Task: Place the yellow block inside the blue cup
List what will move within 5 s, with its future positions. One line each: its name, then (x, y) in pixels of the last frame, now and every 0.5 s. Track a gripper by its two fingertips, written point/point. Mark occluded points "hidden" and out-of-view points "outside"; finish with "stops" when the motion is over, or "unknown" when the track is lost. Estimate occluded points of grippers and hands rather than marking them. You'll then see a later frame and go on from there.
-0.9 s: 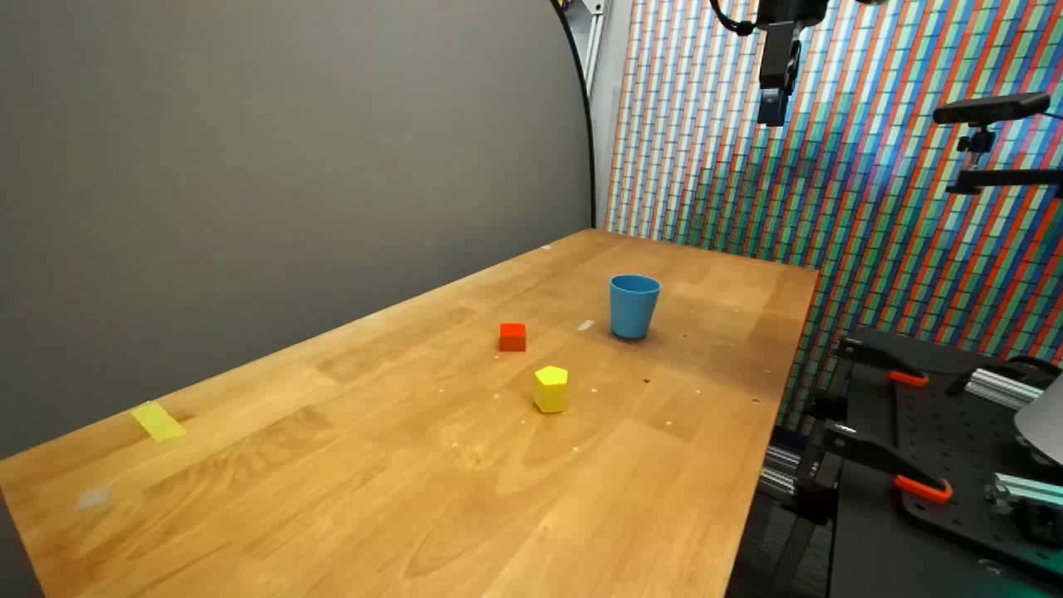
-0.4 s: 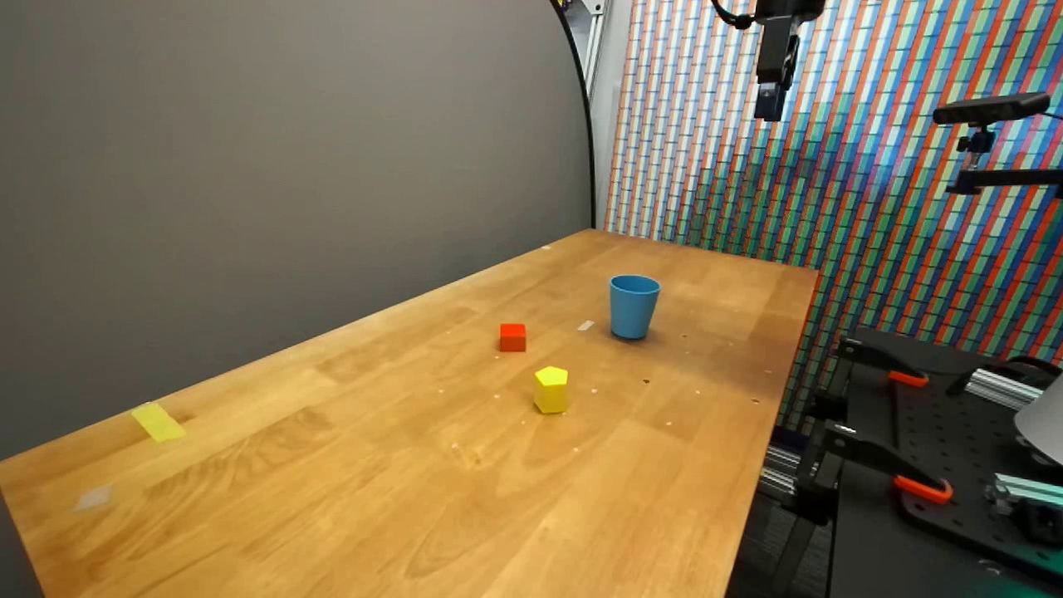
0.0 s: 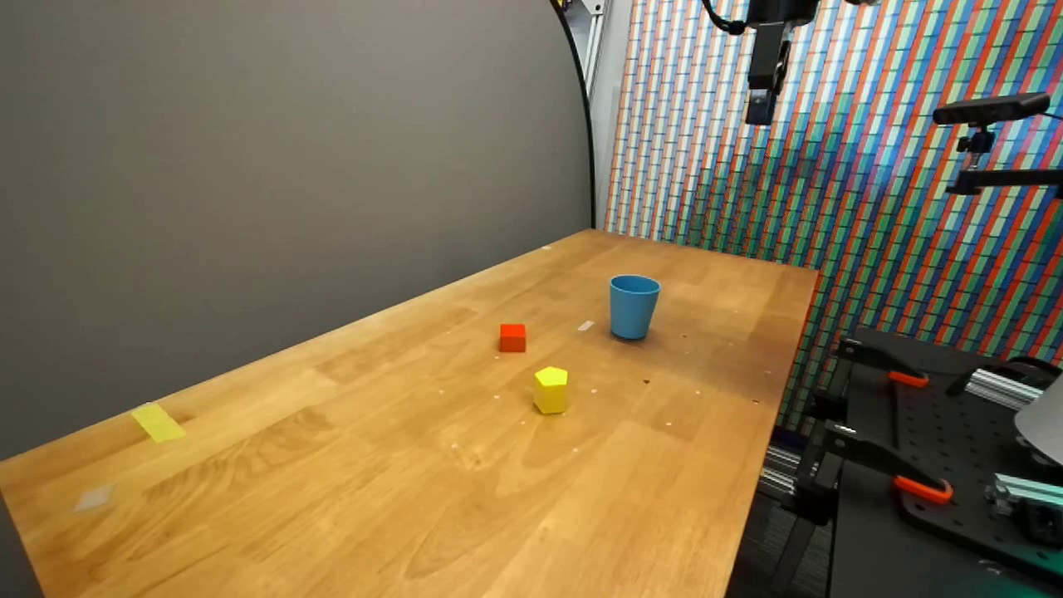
yellow block: (551, 390) (551, 390) (551, 390) (551, 390) (551, 390) (551, 391) (550, 393) (549, 394) (546, 394) (546, 377) (550, 327)
gripper: (761, 126)/(754, 126) (666, 160)/(658, 172) (642, 252)/(637, 276) (616, 330)/(620, 370) (581, 370)/(590, 417) (549, 360)/(564, 411) (554, 372)/(570, 411) (557, 394)/(567, 419) (546, 372)/(568, 423) (529, 367)/(548, 412) (528, 368)/(539, 393)

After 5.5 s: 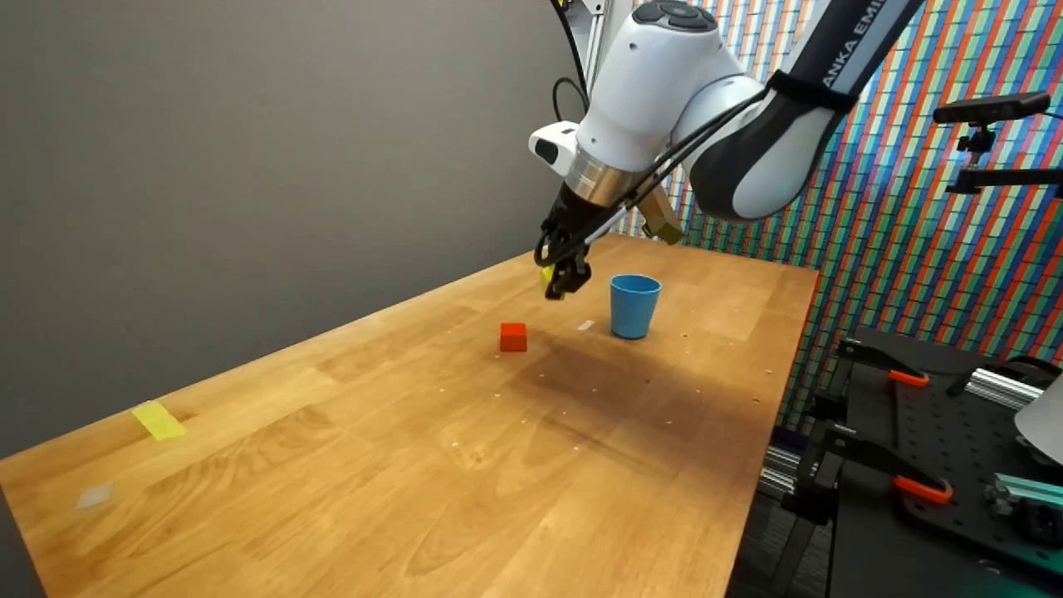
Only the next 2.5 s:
yellow block: (555, 274) (616, 217) (665, 236) (645, 256) (637, 258) hidden
gripper: (548, 273)/(551, 295) (619, 209)/(616, 227) (669, 232)/(664, 249) (636, 255)/(631, 271) (626, 255)/(621, 269) (635, 262)/(629, 280)

